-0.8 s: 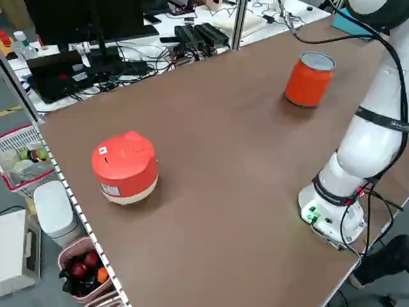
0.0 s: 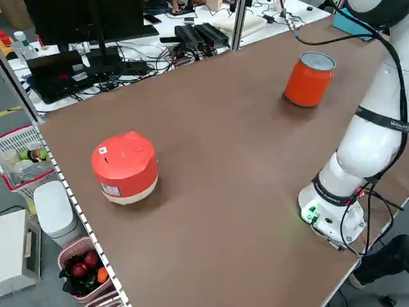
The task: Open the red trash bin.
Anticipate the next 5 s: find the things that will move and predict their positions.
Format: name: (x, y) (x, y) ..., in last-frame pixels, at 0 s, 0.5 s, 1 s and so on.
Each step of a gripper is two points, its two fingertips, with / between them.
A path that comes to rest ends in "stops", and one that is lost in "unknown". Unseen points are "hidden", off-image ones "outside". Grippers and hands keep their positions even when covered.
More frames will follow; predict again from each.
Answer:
black robot gripper: outside outside outside (303, 49)/(346, 25) (304, 55)/(341, 38) (305, 60)/(336, 51) (306, 64)/(332, 58) (306, 64)/(328, 58) (306, 65)/(325, 57) stops

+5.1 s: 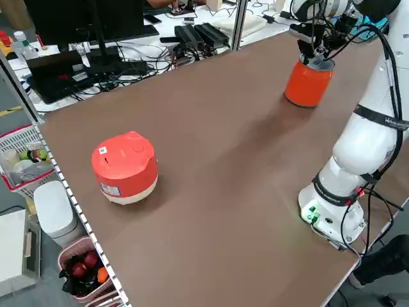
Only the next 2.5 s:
black robot gripper: (305, 65)/(323, 58) (305, 64)/(314, 57) (300, 55)/(301, 49) (294, 42)/(288, 37) outside outside

